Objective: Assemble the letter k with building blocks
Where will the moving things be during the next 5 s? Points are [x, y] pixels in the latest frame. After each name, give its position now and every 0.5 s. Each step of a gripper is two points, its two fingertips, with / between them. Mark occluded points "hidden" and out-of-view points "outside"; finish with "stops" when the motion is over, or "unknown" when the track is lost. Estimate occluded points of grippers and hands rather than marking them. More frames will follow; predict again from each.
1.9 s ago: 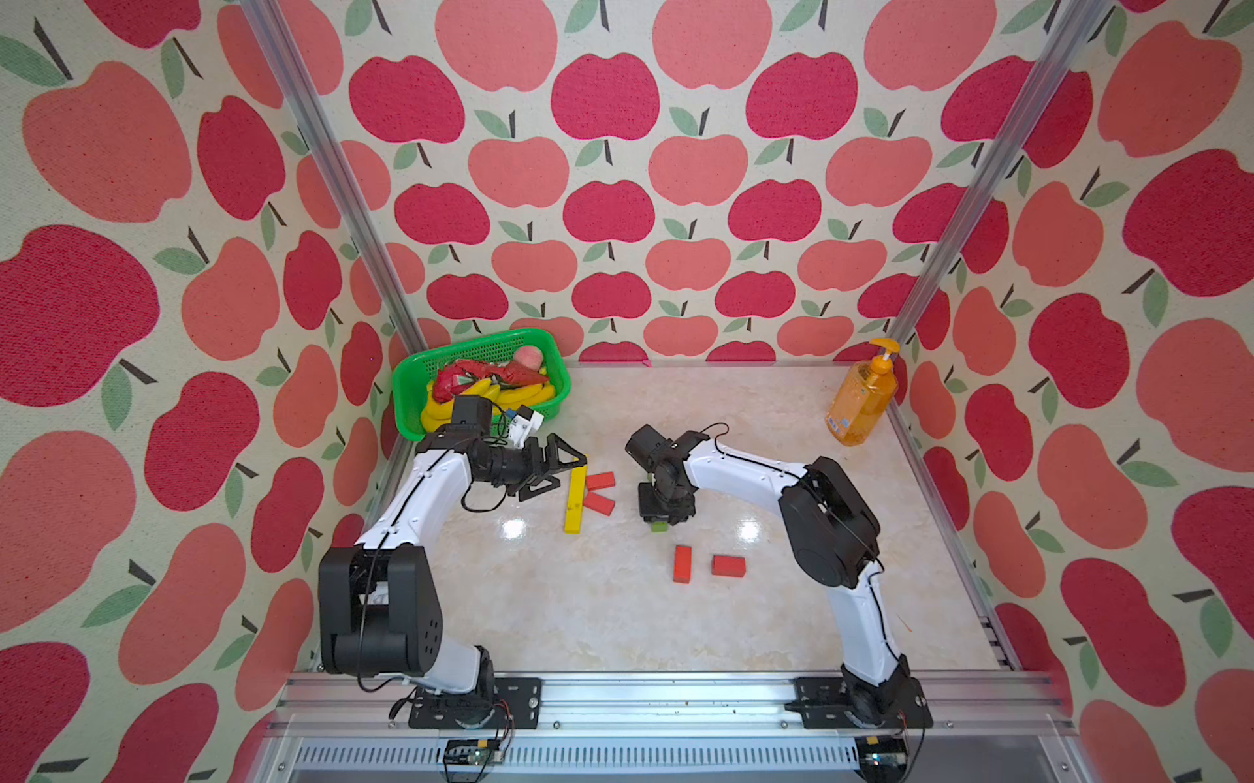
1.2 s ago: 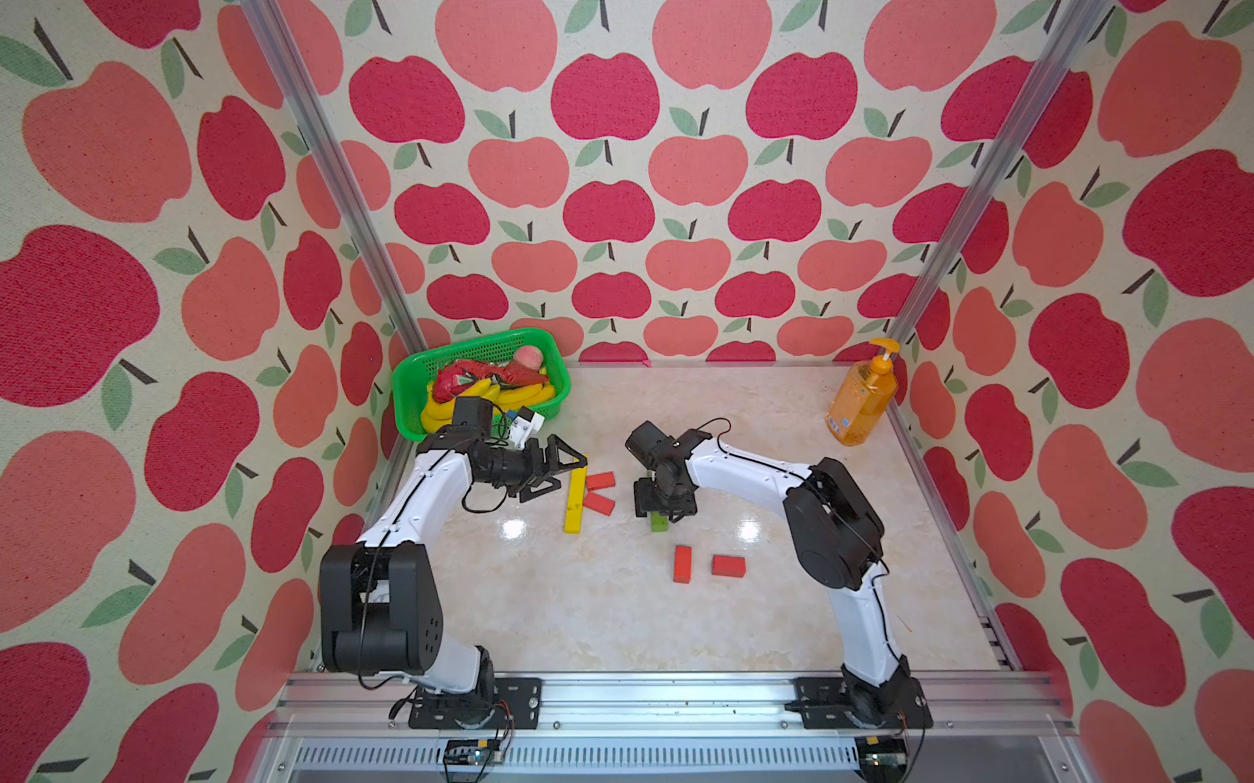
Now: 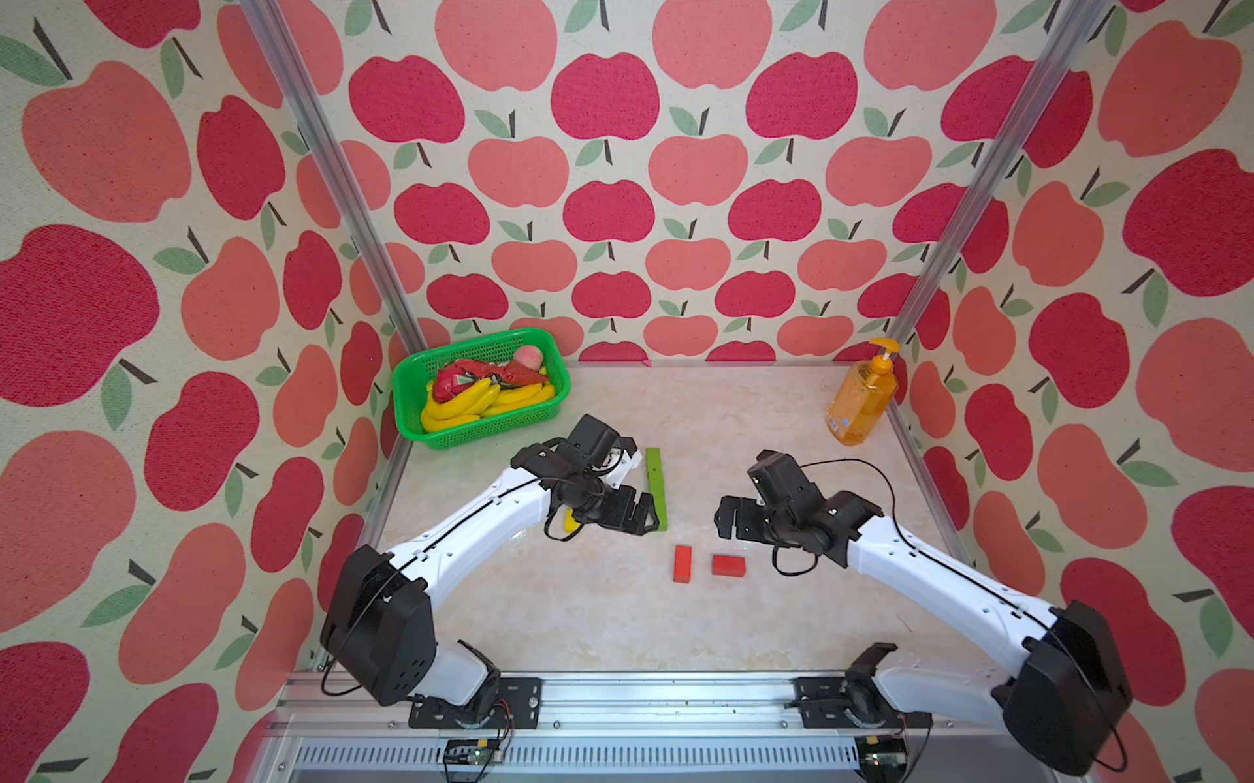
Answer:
red block: [682, 564] [682, 564] [682, 564] [682, 564] [691, 553] [696, 535] [691, 489] [687, 477] stops
robot's left gripper: [615, 517]/[657, 525] [653, 554]/[694, 569] [664, 560]/[698, 572] [667, 562]/[695, 572] [679, 567]/[695, 572] [701, 519]/[716, 527] [689, 473]/[702, 482] [686, 464]/[697, 474] stops
robot's right gripper: [716, 517]/[762, 524] [752, 516]/[796, 530] [759, 517]/[801, 533] [764, 510]/[806, 527] [763, 504]/[807, 520] [771, 501]/[815, 519] [777, 498]/[819, 518] [772, 502]/[814, 522] stops

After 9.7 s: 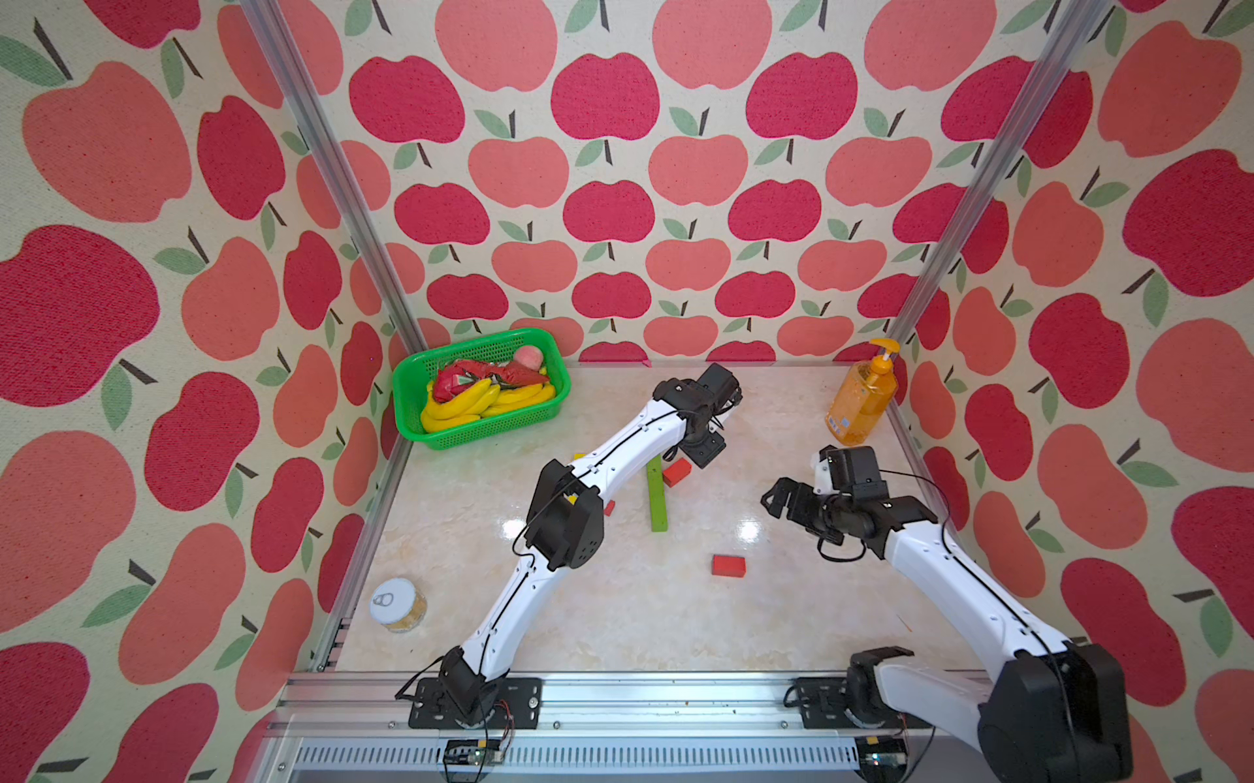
robot's left gripper: [685, 434]/[707, 456] [637, 466]/[645, 470] [632, 471]/[640, 473] [631, 478]/[638, 479] [631, 482]/[639, 483] [632, 479]/[643, 480] [633, 476]/[644, 477] [616, 456]/[649, 462] [617, 491]/[655, 501] [625, 516]/[656, 530] [620, 524]/[651, 538]
robot's right gripper: [764, 497]/[804, 517] [762, 498]/[801, 517] [761, 498]/[800, 517] [762, 499]/[801, 518] [761, 499]/[801, 518] [761, 500]/[800, 520] [761, 500]/[800, 520] [754, 497]/[795, 510] [699, 535]/[737, 515] [721, 554]/[752, 523] [718, 570]/[740, 538]

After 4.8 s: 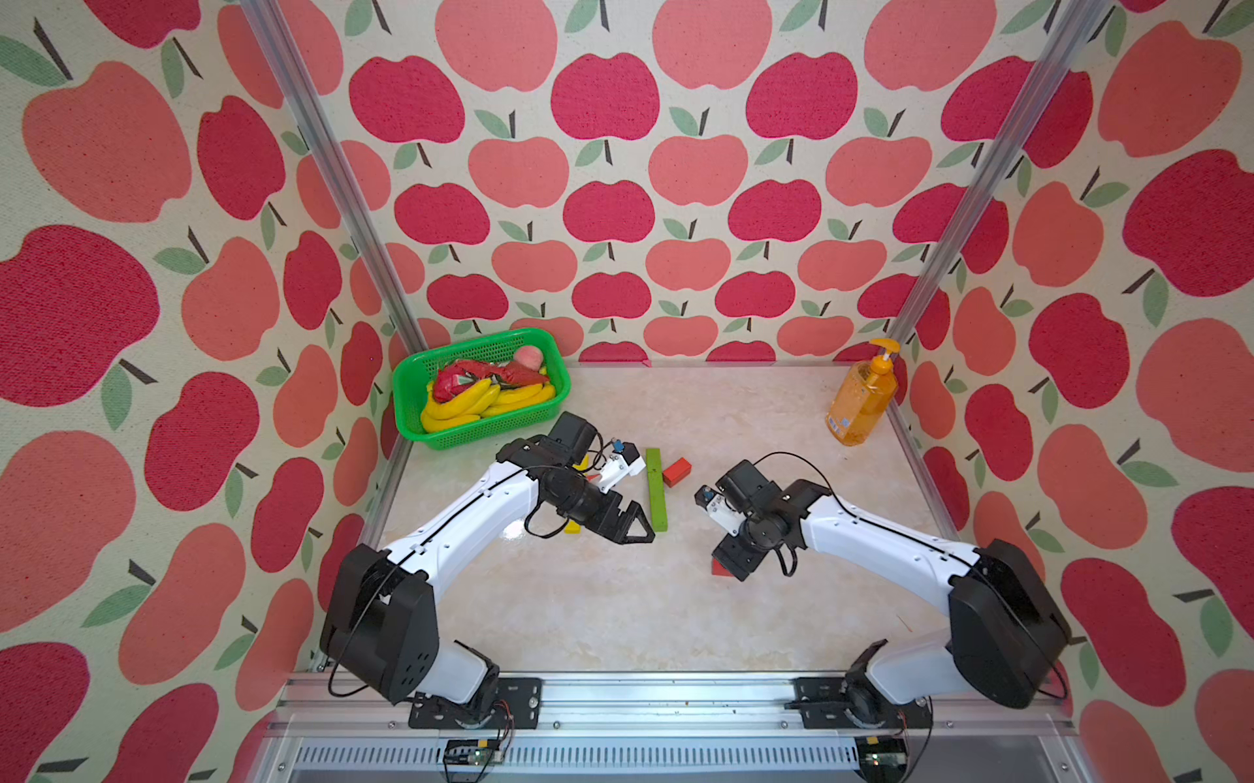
red block: [727, 566] [727, 565] [729, 562] [717, 523] [703, 502] [692, 502] stops
robot's left gripper: [621, 524]/[652, 538] [622, 523]/[651, 536] [621, 525]/[651, 538] [621, 518]/[651, 531] [597, 483]/[631, 490] stops
robot's right gripper: [722, 562]/[748, 531] [722, 577]/[741, 549] [728, 571]/[736, 560] [727, 536]/[736, 526] [705, 512]/[712, 502] [696, 511]/[703, 501] [689, 506]/[696, 496] [688, 507]/[696, 493] [692, 488]/[704, 474] [711, 495]/[729, 496] [703, 500]/[722, 504]

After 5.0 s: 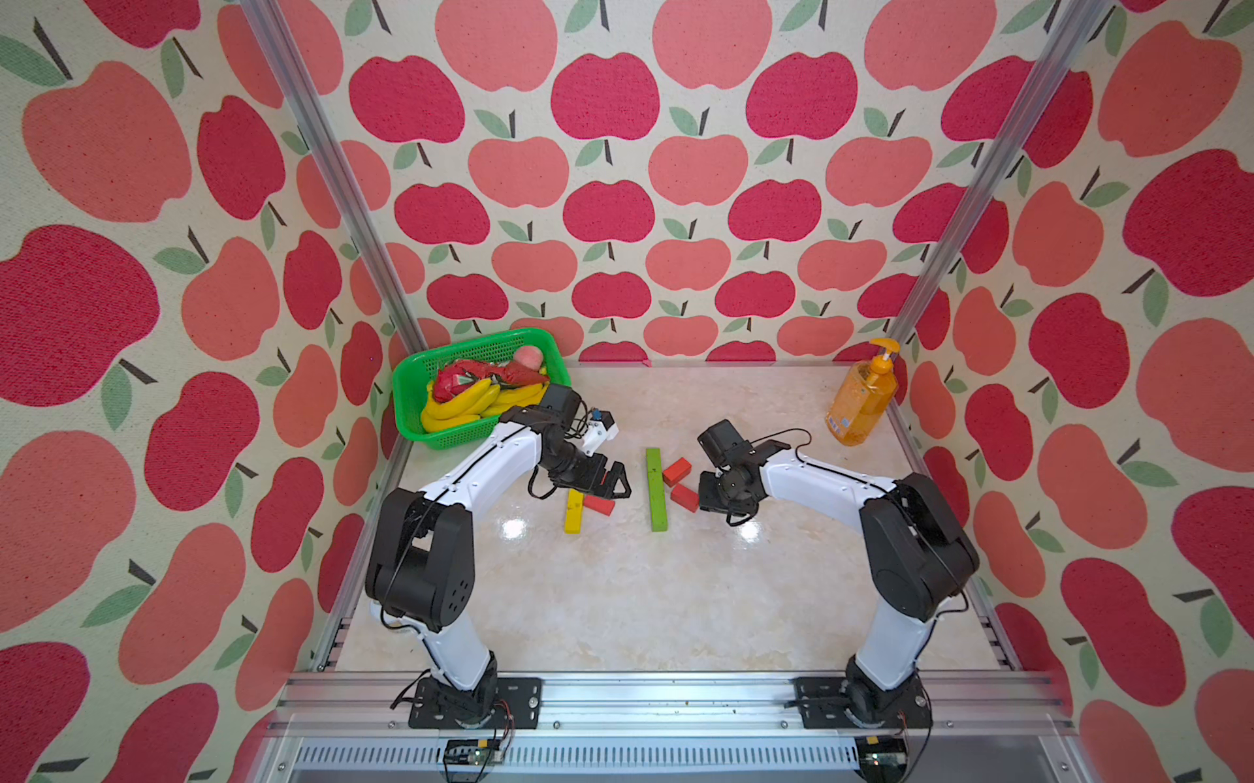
robot's right gripper: [703, 500]/[722, 504] [703, 503]/[721, 507] [702, 496]/[721, 500] [702, 493]/[721, 498] [699, 495]/[719, 499] [696, 497]/[716, 501] [698, 502]/[720, 505] [682, 499]/[709, 501] stops

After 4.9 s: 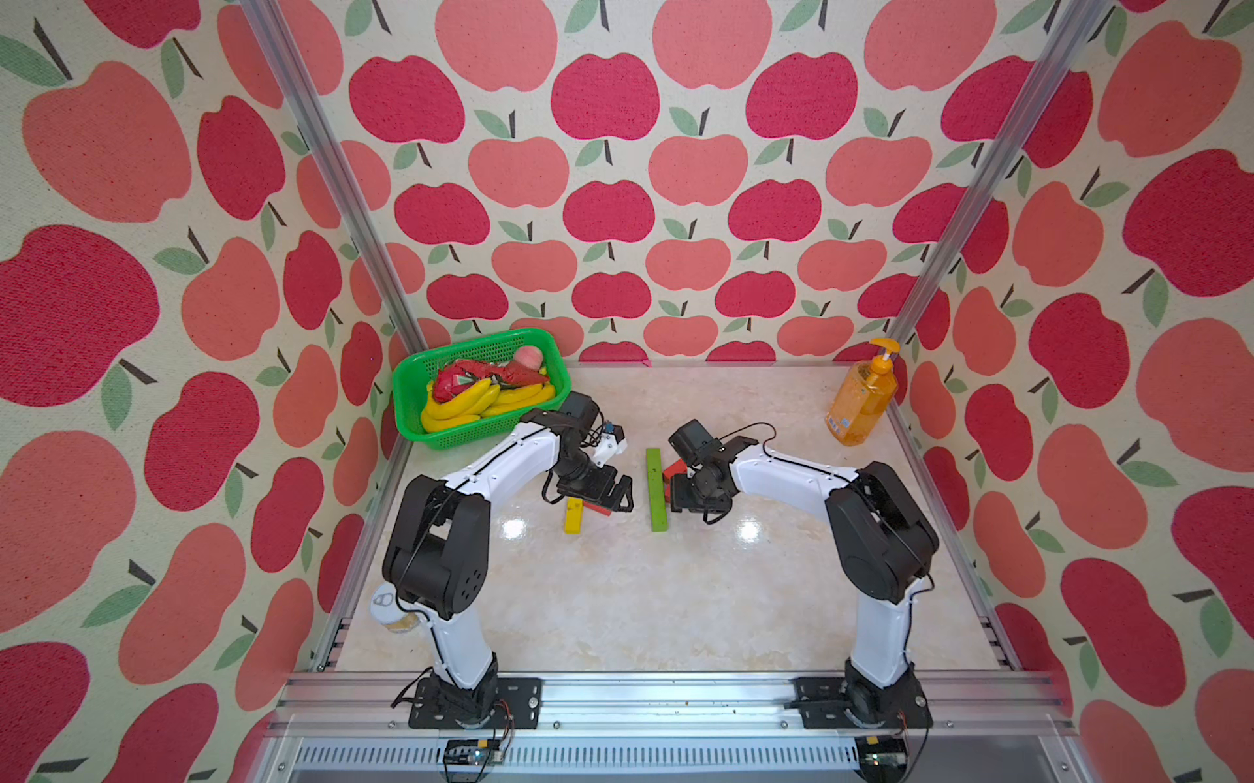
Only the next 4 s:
robot's left gripper: [594, 497]/[631, 509] [595, 500]/[632, 512] [595, 502]/[633, 514] [595, 502]/[633, 514] [582, 471]/[622, 490] [517, 486]/[568, 498] [466, 502]/[521, 505] [460, 512]/[512, 506] [490, 472]/[535, 475]
robot's right gripper: [674, 502]/[701, 503] [674, 501]/[700, 503] [673, 499]/[700, 501] [672, 492]/[700, 494] [716, 441]/[762, 444] [796, 509]/[849, 514] [809, 498]/[865, 502] [846, 505]/[899, 524] [834, 498]/[881, 513]

